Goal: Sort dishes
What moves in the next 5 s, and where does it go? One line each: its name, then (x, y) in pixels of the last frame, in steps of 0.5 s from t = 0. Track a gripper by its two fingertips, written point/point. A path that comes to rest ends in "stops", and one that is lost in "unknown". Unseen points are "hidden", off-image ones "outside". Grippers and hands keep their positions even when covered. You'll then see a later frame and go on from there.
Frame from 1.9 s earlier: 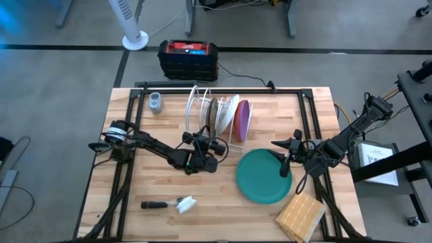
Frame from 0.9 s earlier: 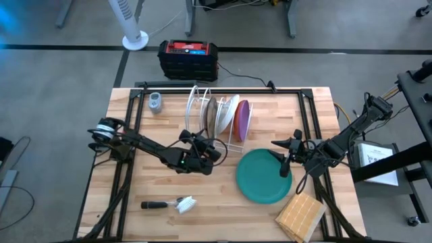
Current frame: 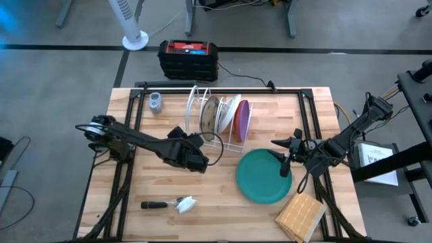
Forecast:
robot's left gripper: (192, 138)/(198, 146) (183, 117)/(191, 123) (166, 107)/(167, 107) (154, 107)/(154, 107) (153, 102)/(153, 102) (151, 97)/(151, 97) stops
robot's right gripper: (268, 149)/(271, 142) (263, 132)/(264, 129) (257, 111)/(257, 110) (246, 100)/(246, 100) (244, 102)/(244, 102) (246, 99)/(246, 99) (243, 98)/(243, 98) (240, 96)/(240, 96) (245, 95)/(245, 95) (243, 98)/(243, 98) (239, 98)/(239, 98)

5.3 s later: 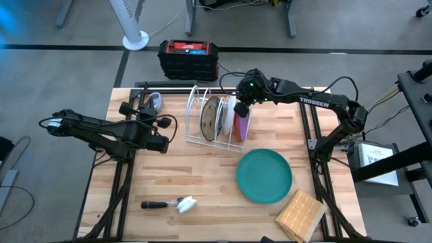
teal plate: (264, 176) (264, 176) (264, 176) (264, 176) (264, 176) (264, 176) (264, 176) (264, 176) (264, 177) (263, 177) (256, 170)
robot's left gripper: (152, 97)/(152, 97) (152, 97)/(152, 97) (152, 97)/(152, 97) (152, 97)/(152, 97) (153, 97)/(153, 97) (176, 115)/(176, 115) (204, 148)/(204, 148) (218, 188)/(218, 188) (215, 201)/(215, 201) (216, 202)/(216, 202) (210, 193)/(210, 193)
robot's right gripper: (237, 98)/(237, 98) (234, 101)/(234, 101) (231, 103)/(231, 103) (231, 102)/(231, 102) (242, 105)/(242, 105) (261, 123)/(261, 123) (277, 147)/(277, 147) (281, 156)/(282, 155) (282, 159)/(287, 154) (277, 160)/(279, 158) (268, 147)/(268, 147)

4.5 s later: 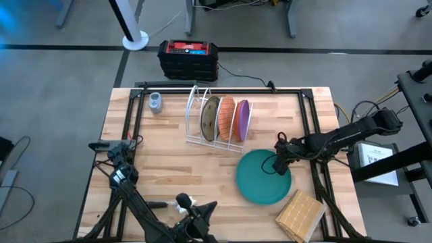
teal plate: (263, 177) (256, 170) (250, 163) (242, 152) (231, 138) (222, 132) (216, 133) (210, 133) (201, 124) (189, 102) (184, 86)
robot's left gripper: (216, 202)/(216, 202) (210, 193)/(210, 193) (199, 162)/(199, 162) (197, 154)/(197, 154) (188, 158)/(188, 158) (186, 148)/(187, 152) (191, 139)/(197, 152) (195, 139)/(197, 143) (185, 138)/(187, 139) (170, 116)/(172, 117) (167, 94)/(169, 95)
robot's right gripper: (277, 160)/(279, 158) (268, 147)/(268, 147) (265, 140)/(265, 140) (259, 131)/(259, 131) (250, 120)/(250, 120) (241, 111)/(241, 111) (234, 114)/(234, 114) (233, 116)/(233, 116) (235, 113)/(237, 108) (247, 104)/(252, 97) (248, 108)/(252, 102)

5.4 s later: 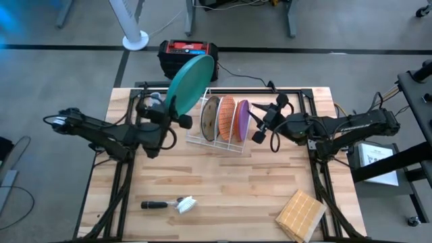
teal plate: (190, 86) (193, 86) (193, 88) (193, 89) (194, 91) (198, 94) (201, 98) (202, 106) (200, 112) (200, 113) (204, 109)
purple plate: (243, 120) (243, 120) (243, 120) (243, 120) (243, 121) (245, 125) (247, 128) stops
robot's left gripper: (173, 95)/(174, 95) (177, 95)/(178, 95) (179, 96)/(181, 96) (178, 98)/(180, 98) (180, 100)/(181, 100) (184, 103)/(186, 103) (188, 106)/(190, 107) (187, 106)/(192, 107) (187, 106)/(192, 107) (184, 104)/(197, 106) (184, 99)/(198, 105)

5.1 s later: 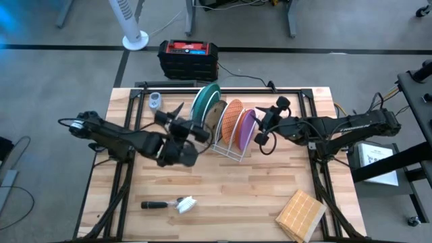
purple plate: (247, 129) (247, 129) (247, 129) (246, 126) (246, 126) (246, 126) (246, 123) (245, 119) stops
robot's left gripper: (185, 102)/(199, 109) (185, 115)/(199, 123) (185, 115)/(199, 123) (186, 116)/(199, 124) (186, 116)/(199, 124) (185, 115)/(198, 124) (185, 114)/(198, 122) (185, 114)/(198, 122) (185, 114)/(198, 123) (233, 165)/(231, 176) (204, 135)/(204, 146)
robot's right gripper: (251, 115)/(255, 108) (269, 124)/(270, 122) (261, 122)/(261, 122) (258, 109)/(258, 109) (255, 96)/(255, 96) (259, 106)/(259, 106) (253, 110)/(253, 110) (249, 102)/(249, 102) (261, 106)/(261, 106) (254, 137)/(254, 137) (269, 134)/(269, 134)

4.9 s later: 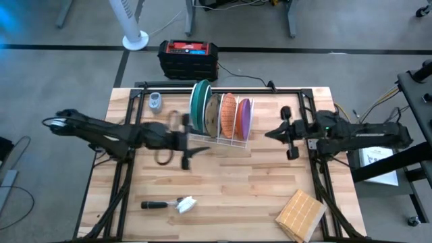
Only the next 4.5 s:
robot's left gripper: (214, 138)/(213, 149) (180, 126)/(182, 136) (177, 124)/(180, 134) (170, 111)/(176, 118) (138, 90)/(142, 91) stops
robot's right gripper: (263, 136)/(263, 136) (291, 131)/(291, 131) (284, 145)/(284, 145) (278, 148)/(278, 148) (277, 149)/(277, 149) stops

